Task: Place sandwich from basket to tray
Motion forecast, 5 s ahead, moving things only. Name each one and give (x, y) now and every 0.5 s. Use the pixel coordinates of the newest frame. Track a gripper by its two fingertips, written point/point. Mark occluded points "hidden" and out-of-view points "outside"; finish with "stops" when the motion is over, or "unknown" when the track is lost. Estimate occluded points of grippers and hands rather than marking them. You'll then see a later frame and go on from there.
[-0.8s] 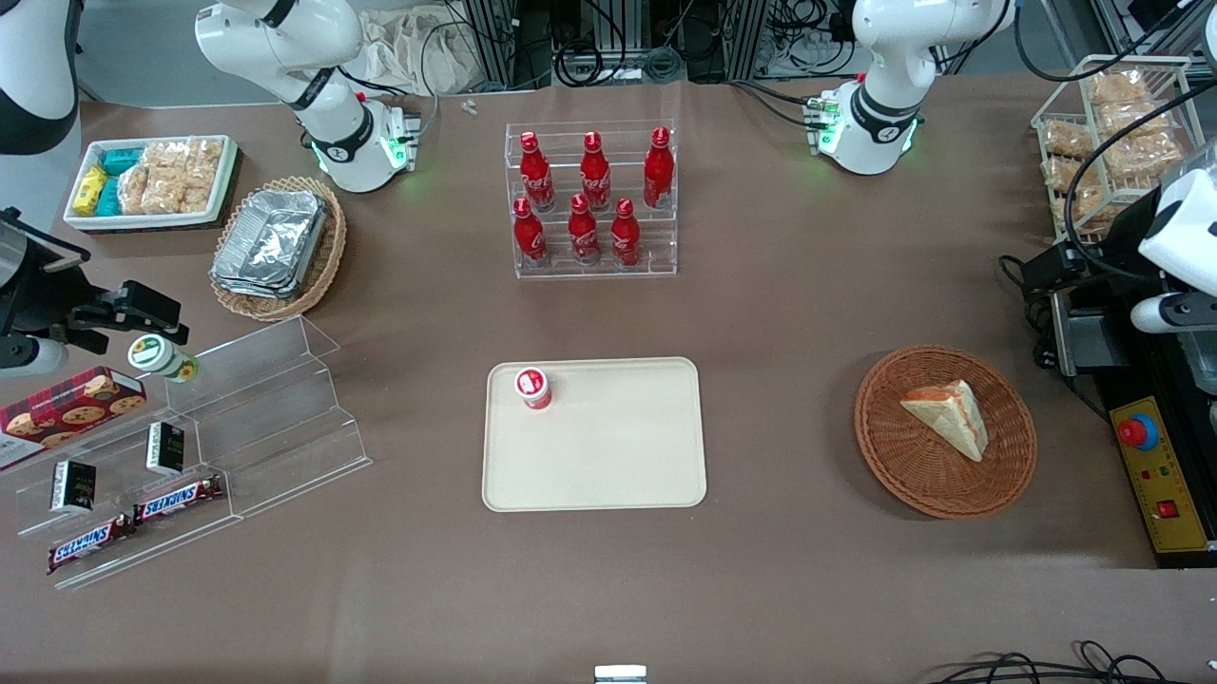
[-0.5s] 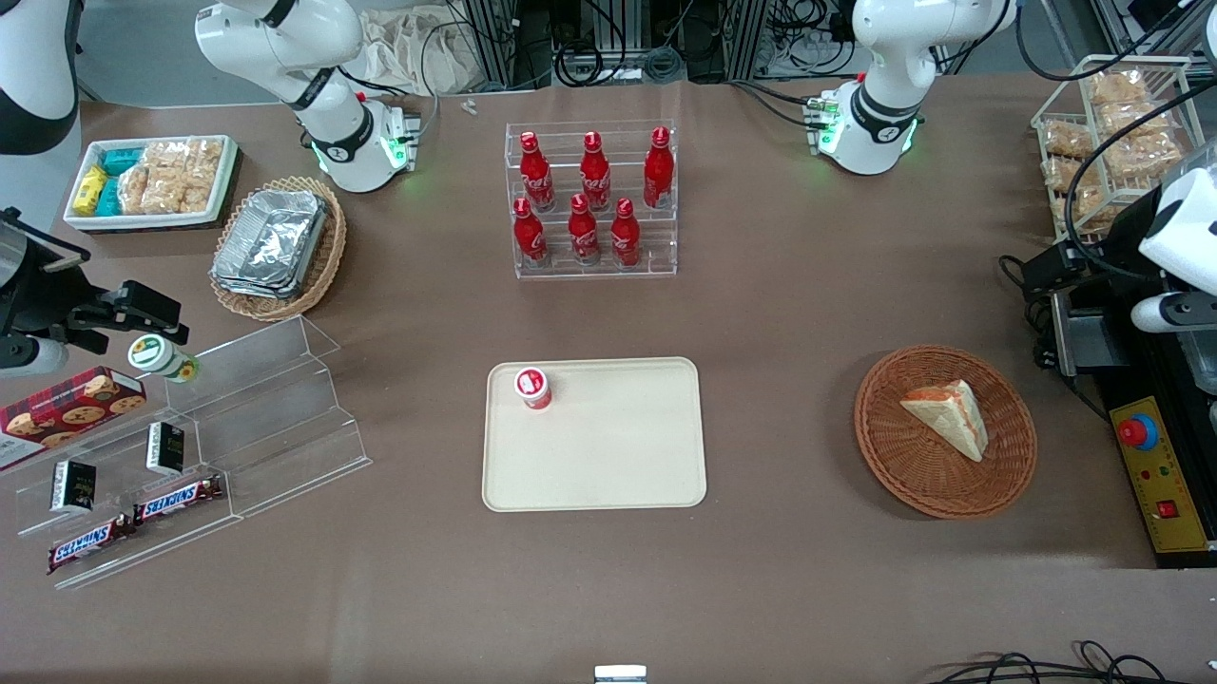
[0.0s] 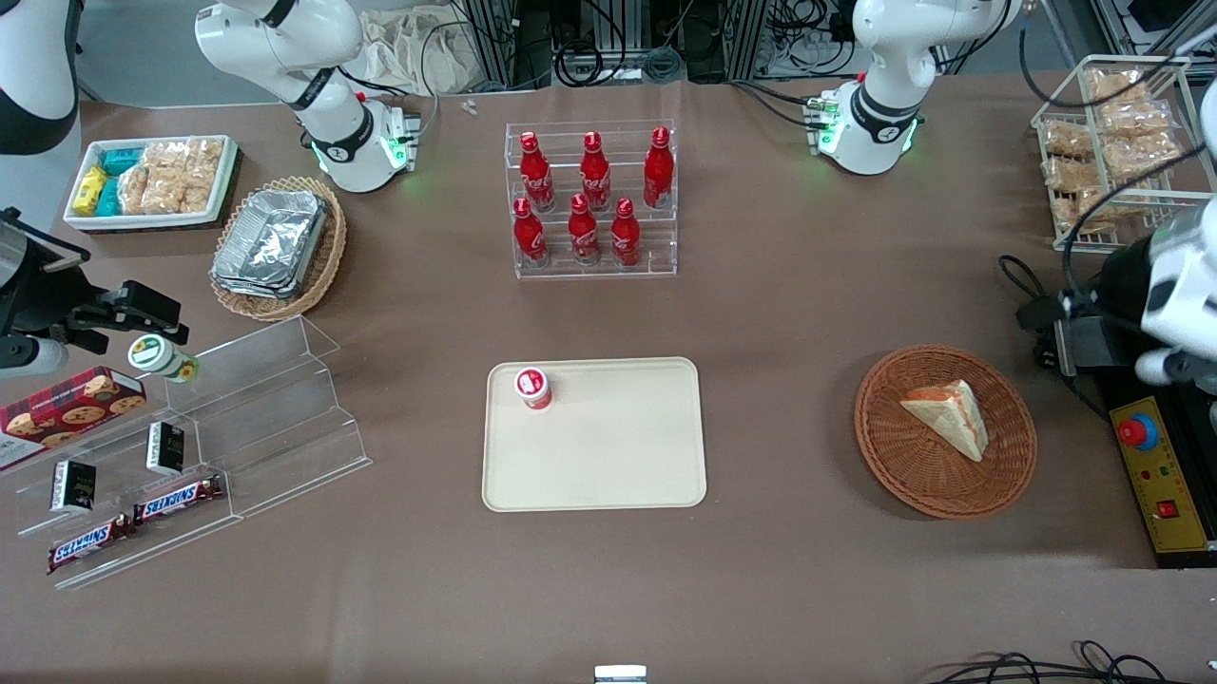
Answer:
triangular sandwich: (949, 414) (949, 414) (949, 414) (953, 412) (960, 391) (878, 374) (747, 403) (689, 433) (674, 436) stops
gripper: (1020, 328)/(1087, 305) (969, 409)/(1011, 370) (941, 424)/(967, 383) (938, 419)/(951, 398) (973, 376)/(983, 368) (871, 344)/(885, 341) (725, 367)/(738, 366) (682, 414)/(694, 413) (669, 420)/(691, 420) (658, 436)/(713, 432) (748, 410)/(812, 401)

